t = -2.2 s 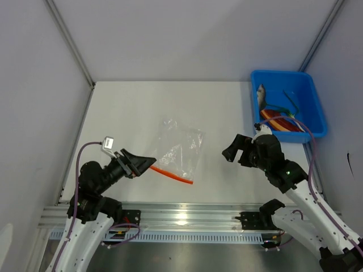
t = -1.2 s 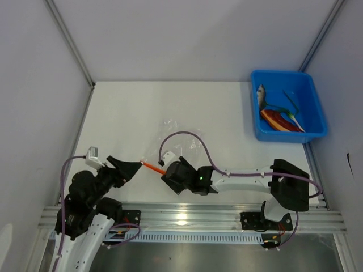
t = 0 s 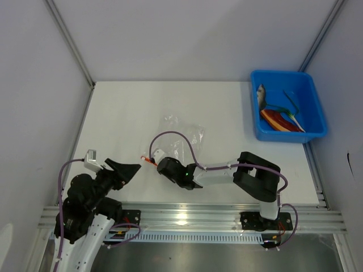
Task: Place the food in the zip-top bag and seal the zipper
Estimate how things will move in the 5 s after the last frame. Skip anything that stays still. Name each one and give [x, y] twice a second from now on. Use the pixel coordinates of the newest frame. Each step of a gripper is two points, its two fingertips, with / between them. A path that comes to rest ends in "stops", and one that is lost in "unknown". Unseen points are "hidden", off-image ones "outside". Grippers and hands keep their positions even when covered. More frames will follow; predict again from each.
clear zip-top bag with orange zipper: [176, 148] [177, 146] [177, 146] [177, 146] [178, 144] [179, 141] [180, 137] [170, 131] [167, 137] [163, 135] [160, 127]
robot's left gripper: [133, 170]/[139, 164] [141, 172]/[148, 166] [142, 171]/[148, 166] [140, 172]/[146, 168] [140, 172]/[146, 168] [140, 173]/[146, 168] [139, 173]/[145, 168] [144, 165]/[150, 161] [149, 152]/[156, 146] [155, 149]/[158, 146] [149, 123]/[149, 123]
robot's right gripper: [172, 171]/[173, 169] [170, 165]/[170, 165] [167, 166]/[174, 157] [169, 170]/[174, 161] [172, 166]/[176, 159] [174, 161]/[176, 158] [178, 154]/[178, 154] [172, 134]/[172, 134] [169, 142]/[169, 142] [168, 138]/[168, 138] [184, 125]/[184, 125]

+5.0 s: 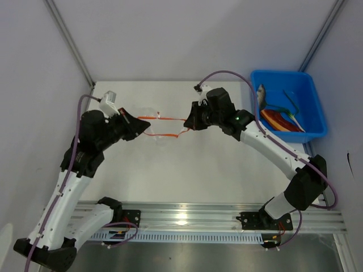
clear zip-top bag with orange zipper: [159, 127] [176, 143] [187, 131] [196, 119] [190, 121] [185, 124] [185, 122] [185, 120] [186, 120] [187, 122] [189, 124]
grey toy fish: [261, 100] [261, 100] [261, 100] [261, 100] [261, 100] [261, 100] [260, 100] [258, 100] [261, 97] [270, 86] [243, 90]
robot's left gripper: [149, 123]/[149, 123] [170, 133]/[170, 133] [185, 124]/[185, 124] [188, 117]/[188, 117] [177, 109]/[177, 109] [178, 119]/[178, 119] [179, 116]/[179, 116] [179, 116]/[179, 116] [180, 117]/[180, 117] [182, 118]/[182, 118] [186, 122]/[186, 122]
robot's right gripper: [184, 125]/[184, 125] [202, 141]/[202, 141] [200, 130]/[213, 130] [247, 88]/[264, 95] [260, 88]/[275, 98] [262, 87]/[276, 96] [257, 91]/[270, 98] [253, 94]/[263, 98] [262, 95]/[263, 96] [272, 78]/[274, 79] [264, 65]/[267, 66]

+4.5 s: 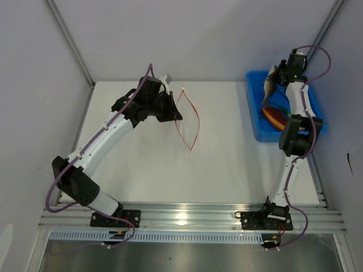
clear zip-top bag with orange zipper: [187, 122] [189, 124] [192, 125] [194, 127] [194, 130] [193, 132] [194, 135] [195, 137] [194, 138] [194, 138] [194, 136]
grey toy fish: [270, 86] [242, 90] [214, 95] [193, 102] [187, 107] [188, 117] [193, 127] [196, 137] [194, 146] stops
robot's left gripper: [182, 118]/[182, 118] [186, 122]/[186, 122] [188, 122]/[188, 122] [190, 120]/[190, 120] [191, 125]/[191, 125] [189, 126]/[189, 126] [190, 127]/[190, 127] [189, 128]/[189, 128] [190, 127]/[190, 127] [190, 127]/[190, 127] [190, 131]/[190, 131]
robot's right gripper: [272, 78]/[274, 79] [264, 65]/[267, 66] [210, 82]/[211, 83] [190, 94]/[191, 94] [184, 99]/[186, 98] [186, 108]/[188, 107] [191, 119]/[193, 119] [194, 124]/[197, 126] [189, 119]/[200, 121] [213, 116]/[225, 118] [228, 111]/[240, 115]

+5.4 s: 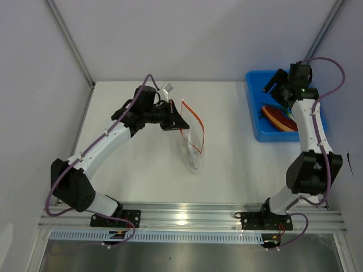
orange and dark red toy meat slab: [281, 120] [281, 120] [281, 120] [281, 120] [281, 119] [282, 119] [279, 101] [271, 77] [241, 82] [213, 88] [204, 102]
robot's right gripper: [263, 91]/[276, 100] [267, 102]/[283, 108] [264, 107]/[282, 107] [263, 114]/[281, 113] [265, 114]/[278, 112] [271, 111]/[271, 111] [279, 98]/[279, 98] [274, 60]/[274, 60] [236, 59]/[236, 59] [225, 71]/[225, 71] [213, 85]/[213, 85]

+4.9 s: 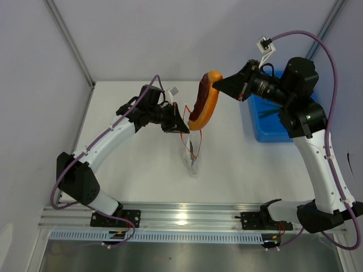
orange and dark red toy meat slab: [205, 101] [198, 109] [196, 115] [192, 121] [192, 124] [195, 142] [196, 151] [196, 153] [197, 154] stops
robot's right gripper: [214, 84]/[214, 84] [203, 93]/[203, 93] [197, 102]/[197, 102] [191, 113]/[191, 113] [188, 116]/[195, 111] [189, 124]/[207, 113] [201, 123]/[216, 117] [215, 115]/[230, 114] [261, 95]/[277, 105] [271, 92]/[281, 105] [268, 98]/[277, 109]

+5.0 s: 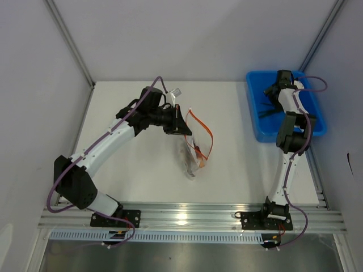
clear zip-top bag with orange zipper: [196, 144] [195, 144] [195, 144] [193, 146] [193, 147] [192, 147] [192, 147] [191, 147] [191, 147] [192, 147] [189, 147]
grey toy fish: [188, 159] [188, 159] [187, 159] [187, 161] [186, 162] [184, 162] [184, 162] [184, 162] [183, 162] [186, 162] [181, 162]
orange and dark red toy meat slab: [199, 155] [198, 155] [198, 155] [196, 157] [195, 159] [195, 159] [195, 159] [194, 159] [193, 159] [194, 159] [192, 160]
toy green onion: [285, 112] [284, 111] [283, 110] [283, 110] [283, 110] [283, 110] [282, 109] [282, 107] [281, 96] [263, 87] [236, 122]
robot's left gripper: [192, 134]/[192, 134] [192, 134]/[192, 134] [191, 134]/[191, 134] [189, 138]/[189, 138] [188, 138]/[188, 138] [191, 137]/[191, 137] [191, 137]/[191, 137] [191, 137]/[191, 137] [191, 137]/[191, 137] [189, 137]/[189, 137] [185, 138]/[185, 138]
robot's right gripper: [268, 97]/[277, 109] [267, 101]/[275, 111] [270, 104]/[270, 104] [275, 77]/[281, 85] [269, 99]/[281, 110] [271, 100]/[283, 111] [273, 105]/[279, 110] [274, 107]/[274, 107] [274, 93]/[274, 93] [258, 88]/[258, 88] [231, 126]/[231, 126]

